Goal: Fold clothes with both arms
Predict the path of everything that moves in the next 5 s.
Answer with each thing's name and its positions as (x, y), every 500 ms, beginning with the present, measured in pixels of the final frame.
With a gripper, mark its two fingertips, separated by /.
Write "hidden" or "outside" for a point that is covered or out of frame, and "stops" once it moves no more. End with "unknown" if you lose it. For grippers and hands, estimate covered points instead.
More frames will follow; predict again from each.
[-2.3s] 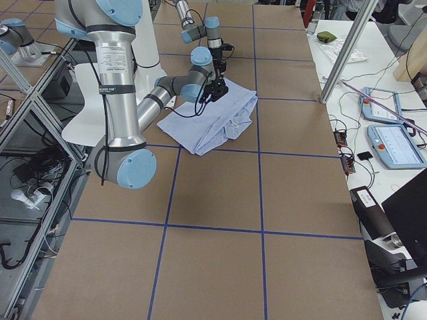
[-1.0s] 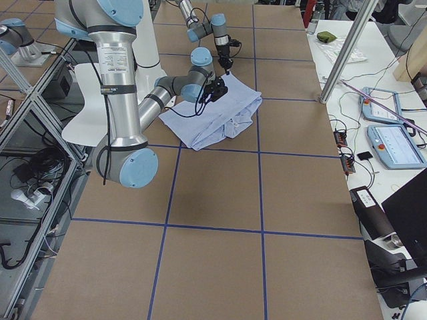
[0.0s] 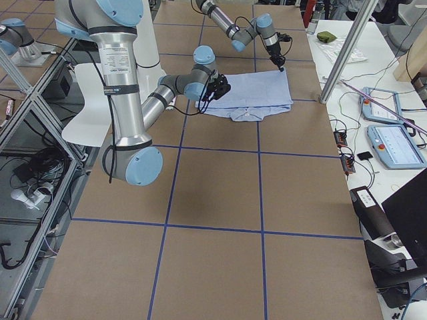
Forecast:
robot's left gripper: (282, 71)/(282, 71) (272, 62)/(275, 64) (260, 49)/(264, 52) (259, 48)/(262, 51) (258, 48)/(261, 51) (258, 47)/(261, 50) (258, 45)/(261, 48) (257, 43)/(260, 45) (255, 40)/(258, 42) (251, 36)/(254, 39) (251, 36)/(254, 38)
robot's right gripper: (222, 91)/(209, 101) (228, 88)/(217, 99) (221, 91)/(219, 102) (221, 95)/(225, 104) (221, 100)/(227, 106) (220, 102)/(226, 109) (221, 107)/(227, 114) (220, 112)/(227, 118) (223, 107)/(229, 113) (228, 106)/(234, 112) (233, 110)/(240, 116)

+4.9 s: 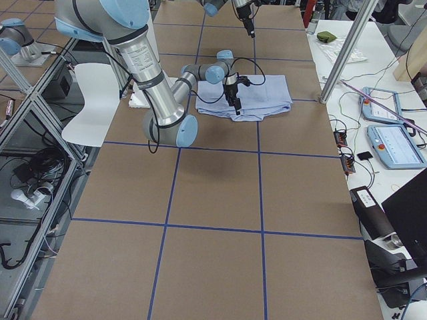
robot's left gripper: (251, 36)/(254, 38) (251, 36)/(254, 38) (251, 36)/(254, 38) (250, 37)/(253, 39) (249, 37)/(252, 39) (249, 37)/(252, 39) (248, 37)/(252, 39) (248, 37)/(251, 39) (248, 36)/(251, 38) (246, 37)/(250, 38) (229, 54)/(235, 55)
robot's right gripper: (232, 109)/(238, 115) (238, 116)/(245, 122) (234, 109)/(238, 118) (219, 101)/(213, 111) (212, 100)/(200, 109) (208, 103)/(196, 111) (207, 104)/(196, 111) (206, 105)/(196, 112) (203, 108)/(200, 110) (202, 105)/(202, 106) (201, 103)/(201, 103)

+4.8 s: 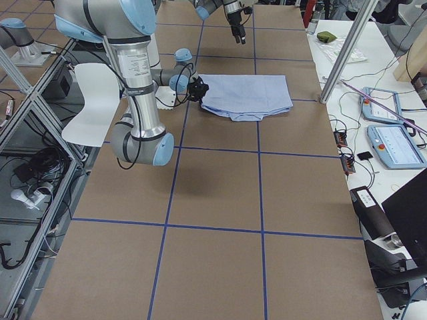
light blue shirt: (245, 96) (244, 96) (243, 96) (243, 96) (243, 96) (243, 95) (243, 95) (243, 94) (248, 95) (252, 95) (255, 95)
robot's left gripper: (240, 43)/(245, 44) (216, 64)/(222, 65) (201, 73)/(207, 75) (199, 77)/(203, 78) (200, 78)/(201, 78) (199, 73)/(199, 73) (199, 58)/(199, 58) (226, 47)/(226, 47) (250, 50)/(250, 50) (263, 59)/(263, 59) (275, 64)/(277, 65)
robot's right gripper: (201, 103)/(201, 104) (200, 103)/(200, 103) (200, 102)/(199, 102) (200, 102)/(199, 102) (200, 101)/(200, 101) (198, 98)/(197, 98) (199, 86)/(198, 86) (227, 80)/(226, 81) (255, 82)/(254, 82) (266, 90)/(266, 90) (277, 102)/(274, 104)

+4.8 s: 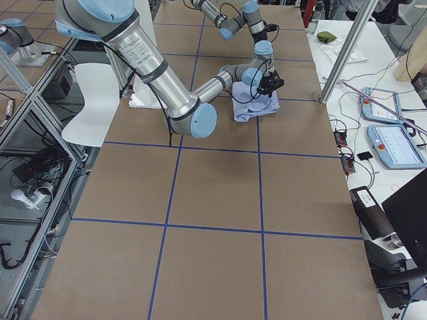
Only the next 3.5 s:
robot's left gripper: (269, 63)/(269, 63) (278, 61)/(283, 62) (276, 55)/(281, 56) (268, 38)/(269, 40) (262, 11)/(258, 15) outside outside outside
robot's right gripper: (270, 97)/(270, 97) (287, 100)/(280, 105) (294, 101)/(282, 111) (291, 128)/(284, 142) (274, 157)/(274, 175) (258, 178)/(258, 199) (254, 186)/(255, 208) (252, 186)/(253, 208)

